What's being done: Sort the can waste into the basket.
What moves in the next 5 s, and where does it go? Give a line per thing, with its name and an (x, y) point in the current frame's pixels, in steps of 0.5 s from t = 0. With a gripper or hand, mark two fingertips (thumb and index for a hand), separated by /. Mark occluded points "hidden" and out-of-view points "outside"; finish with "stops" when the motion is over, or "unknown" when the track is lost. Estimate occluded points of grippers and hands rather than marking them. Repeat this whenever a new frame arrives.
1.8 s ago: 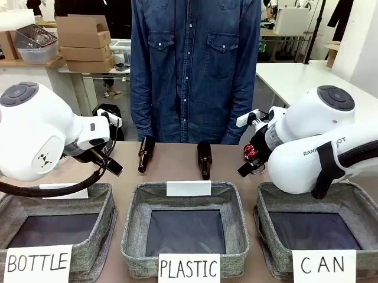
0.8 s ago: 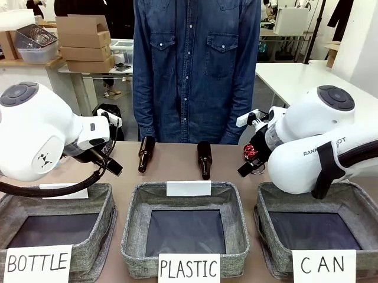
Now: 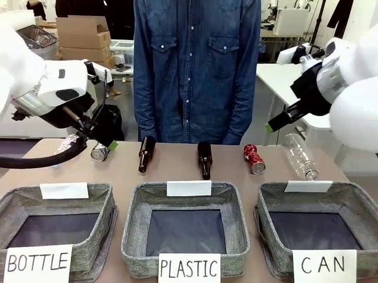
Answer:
brown glass bottle: (204, 159) (204, 159) (204, 159) (204, 159) (204, 159) (204, 159) (193, 103) (182, 47) (179, 46) (178, 54) (115, 127)
hand on the left: outside outside outside outside outside outside outside (159, 141)/(155, 147) (165, 65)/(175, 88) (187, 46)/(184, 64) (127, 122)/(111, 138)
hand on the right: outside outside outside outside outside (193, 153)/(201, 159) (192, 97)/(186, 106) (191, 41)/(171, 53) (187, 41)/(168, 54) (189, 54)/(172, 68) (212, 110)/(207, 119)
robot's left gripper: (112, 146)/(91, 131) (103, 136)/(96, 135) (42, 112)/(53, 133) (41, 114)/(50, 136) (40, 115)/(48, 137) (75, 127)/(57, 133) (77, 126)/(58, 132) (99, 127)/(81, 133) (104, 132)/(88, 139) (105, 141)/(89, 148) (72, 119)/(64, 132)
robot's right gripper: (293, 113)/(269, 127) (273, 134)/(258, 133) (290, 131)/(295, 103) (291, 136)/(294, 107) (294, 136)/(298, 107) stops

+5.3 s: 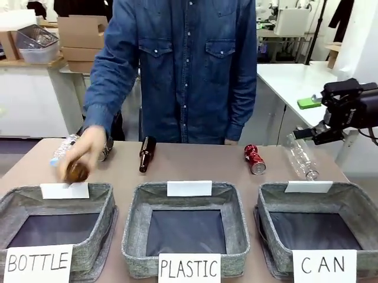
brown glass bottle: (77, 171) (60, 225) stops
brown glass bottle: (146, 153) (146, 153) (146, 153) (146, 153) (146, 153) (146, 153) (147, 152) (149, 151) (151, 150) (168, 86) (173, 51)
black and silver can: (101, 148) (101, 148) (101, 148) (101, 148) (101, 148) (101, 148) (101, 148) (101, 148) (101, 148) (78, 140) (65, 135)
hand on the left: (90, 168)/(67, 182) (73, 223)/(53, 244) (114, 159)/(96, 168) (155, 120)/(151, 129) outside outside outside outside (160, 144)/(146, 151) (164, 88)/(176, 86) (161, 56)/(188, 51)
robot's left gripper: outside outside outside outside (80, 130)/(68, 139) (109, 148)/(91, 148) (108, 145)/(88, 145) (109, 150)/(95, 149) (105, 151)/(100, 151) (97, 150)/(89, 150) (25, 143)/(26, 141)

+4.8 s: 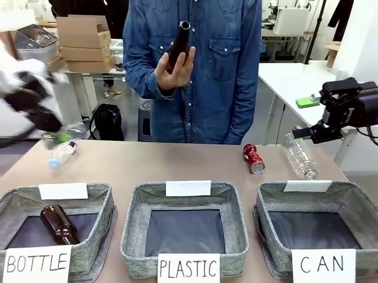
brown glass bottle: (178, 48) (165, 54) (93, 157) (25, 227) stops
black and silver can: (65, 135) hidden hidden hidden hidden (7, 129) (63, 134) (204, 175) (244, 190) (283, 204) (309, 219)
hand on the left: (166, 55)/(193, 48) (153, 58)/(180, 56) (99, 136)/(80, 161) (37, 212)/(23, 235) (64, 180)/(41, 189) (142, 139)/(135, 145) outside outside outside outside (133, 124)/(124, 131)
robot's left gripper: (69, 141)/(63, 140) outside outside outside outside outside (42, 130)/(51, 131) (203, 180)/(198, 176) (238, 203)/(232, 199) (292, 217)/(285, 207) (321, 206)/(315, 196)
robot's right gripper: (294, 135)/(298, 105) (294, 135)/(298, 105) (294, 135)/(298, 106) (294, 135)/(297, 106) (294, 135)/(297, 106) (294, 135)/(297, 106) (294, 135)/(297, 106) outside outside outside outside

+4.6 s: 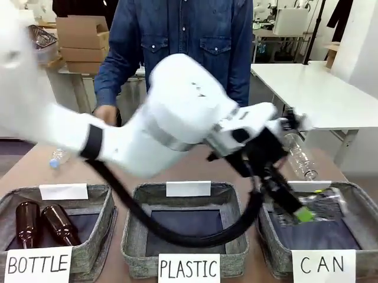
black and silver can: (310, 207) (309, 221) (307, 236) (315, 232) stops
small plastic bottle with blue cap: (64, 151) hidden hidden (191, 62) (186, 58) (184, 74) (178, 214) (171, 233) (174, 229) stops
hand on the left: (112, 130)/(100, 137) (138, 123)/(129, 130) (164, 116)/(158, 122) (179, 59)/(198, 71) (176, 64)/(200, 63) (169, 77)/(198, 81) (183, 205)/(167, 215) (181, 215)/(171, 223) (178, 137)/(170, 141) outside outside
robot's left gripper: (311, 220)/(305, 209) (321, 203)/(315, 193) (329, 199)/(317, 182) (330, 205)/(314, 180) (243, 188)/(239, 171) (113, 112)/(111, 124) (8, 71)/(22, 106) (34, 78)/(40, 110) (31, 78)/(37, 110) stops
robot's right gripper: outside outside outside outside outside (349, 139)/(343, 113) (327, 124)/(327, 83) (327, 124)/(328, 84) (328, 125)/(329, 85) (324, 123)/(323, 86) (320, 112)/(293, 96)

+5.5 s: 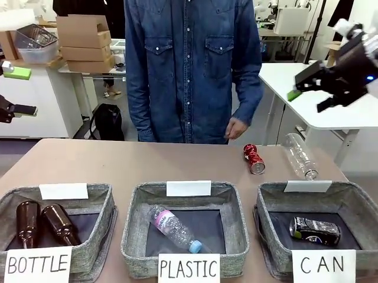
small plastic bottle with blue cap: (174, 229) (174, 229) (174, 229) (174, 229) (174, 229) (172, 228) (162, 226) (152, 223) (157, 225) stops
large clear plastic bottle: (300, 156) (300, 156) (302, 157) (252, 105) (205, 52) (205, 81) (197, 156) (189, 231) stops
hand on the right: (227, 134)/(230, 138) (291, 140)/(315, 141) (289, 160)/(316, 157) (251, 95)/(261, 109) (220, 45)/(189, 63) (220, 75)/(189, 96) (198, 143)/(185, 169) (176, 210)/(181, 241) (192, 140)/(197, 152) (221, 142)/(225, 147) (221, 143)/(226, 148)
robot's right gripper: (317, 109)/(289, 98) (308, 106)/(285, 96) (377, 133)/(356, 117) (339, 116)/(317, 107) (365, 124)/(346, 110) (338, 115)/(318, 104) (365, 118)/(347, 103) (344, 117)/(325, 105) (348, 106)/(327, 95) (285, 113)/(261, 110) (267, 136)/(244, 137)

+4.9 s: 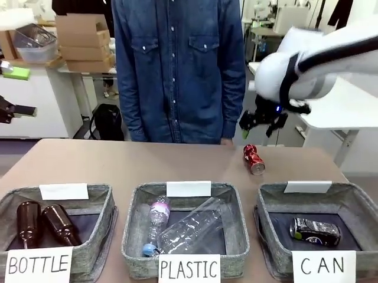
black and silver can: (315, 231) (315, 231) (315, 231) (315, 231) (315, 231) (315, 231) (315, 231) (315, 231) (314, 230) (311, 227) (307, 225)
crushed red can: (254, 159) (254, 159) (254, 159) (255, 159) (257, 157) (269, 147) (298, 141) (331, 154) (347, 173) (337, 202) (326, 231)
robot's right gripper: (268, 133)/(245, 133) (262, 151)/(241, 151) (262, 159)/(243, 159) (259, 161)/(245, 160) (254, 164)/(251, 164) (257, 158)/(257, 158) (306, 146)/(306, 146) (349, 181)/(349, 181) (348, 182)/(339, 183) (353, 179)/(337, 180) (357, 176)/(334, 178)

